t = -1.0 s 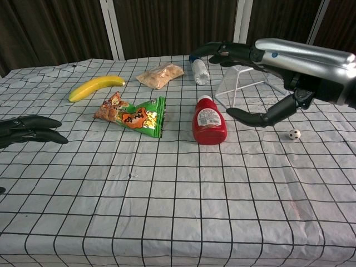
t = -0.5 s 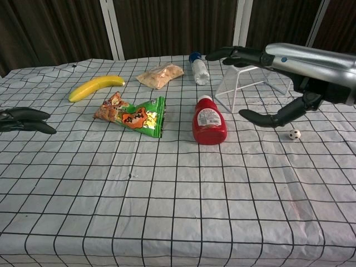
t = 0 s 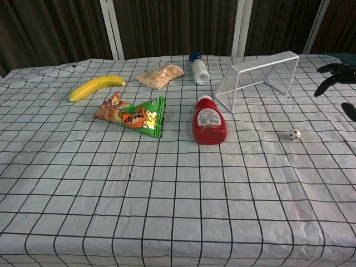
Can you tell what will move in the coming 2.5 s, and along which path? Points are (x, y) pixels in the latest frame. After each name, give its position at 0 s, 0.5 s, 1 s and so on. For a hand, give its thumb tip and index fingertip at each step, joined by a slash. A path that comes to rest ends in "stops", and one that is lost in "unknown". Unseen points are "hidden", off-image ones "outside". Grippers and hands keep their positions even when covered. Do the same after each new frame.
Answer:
small toy soccer ball: (295, 134) (295, 134) (286, 127) (262, 110) (240, 93) (238, 90)
right robot hand: (342, 104)/(315, 95) (333, 129)/(321, 134) (320, 134)/(306, 128) (319, 121)/(303, 86) (335, 95)/(332, 37) outside

